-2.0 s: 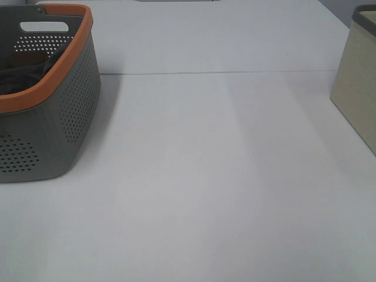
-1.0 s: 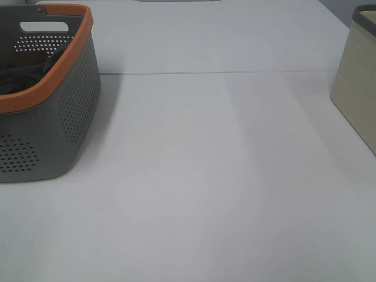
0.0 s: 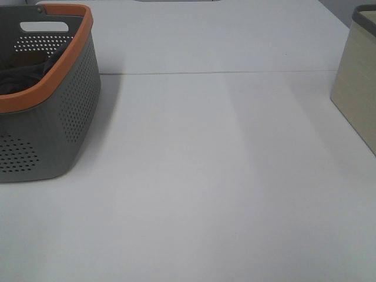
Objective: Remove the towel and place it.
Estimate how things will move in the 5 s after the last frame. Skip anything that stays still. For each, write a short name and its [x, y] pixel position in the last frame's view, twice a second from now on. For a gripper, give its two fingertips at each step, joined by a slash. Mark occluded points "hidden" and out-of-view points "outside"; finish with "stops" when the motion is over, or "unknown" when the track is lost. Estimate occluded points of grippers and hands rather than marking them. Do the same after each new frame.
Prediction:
left gripper: outside outside outside outside outside outside outside [0, 95]/[8, 101] [5, 103]/[23, 107] [13, 102]/[26, 104] [21, 98]/[27, 99]

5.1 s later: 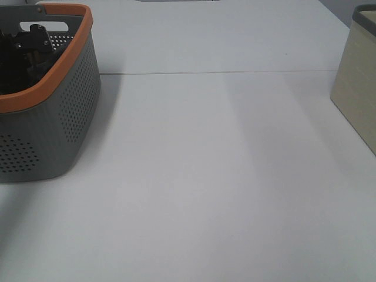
dark grey towel: [32, 78] [29, 66] [26, 55] [26, 47] [38, 36] [115, 49] [177, 65] [189, 72] [198, 71] [206, 69] [213, 68]
right gripper: outside outside outside outside outside outside [335, 101]/[335, 87] [311, 92]/[311, 77] [267, 70]/[268, 56] [234, 68]/[239, 56] [206, 73]/[217, 63]

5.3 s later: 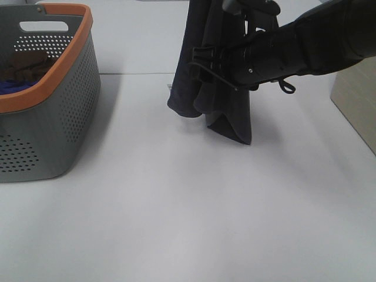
dark grey towel: [216, 67] [214, 67] [213, 66] [204, 69] [197, 77] [212, 80] [220, 58] [211, 40] [216, 61] [222, 94] [226, 114]
left gripper: outside outside outside outside outside outside outside outside [175, 53]/[179, 54] [163, 93]/[167, 94] [156, 134]/[160, 135]
right gripper: [192, 76]/[204, 67] [191, 97]/[205, 88] [201, 101]/[207, 97] [204, 109]/[208, 106] [256, 113]/[259, 112] [284, 71]/[287, 72] [277, 13]/[281, 14] outside [271, 65]/[276, 66] [282, 104]/[286, 105] [293, 141]/[297, 141]

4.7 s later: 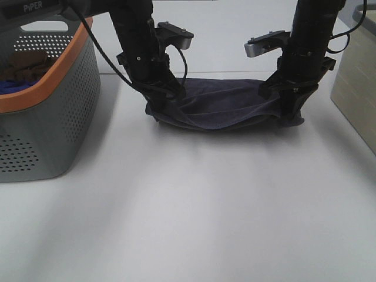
dark grey towel: [223, 104] [227, 118] [231, 129] [234, 136] [232, 138] stops
left gripper: [158, 112]/[162, 113] [156, 143]/[160, 144] [155, 159]/[159, 161] [154, 160]/[159, 161] [147, 148]/[170, 157] [140, 108]/[180, 123] [63, 51]/[112, 59] outside outside outside outside
right gripper: [286, 122]/[290, 122] [294, 145]/[298, 145] [301, 160]/[307, 159] [307, 166]/[324, 161] [316, 132]/[346, 126] [343, 76]/[369, 71] outside outside outside outside outside

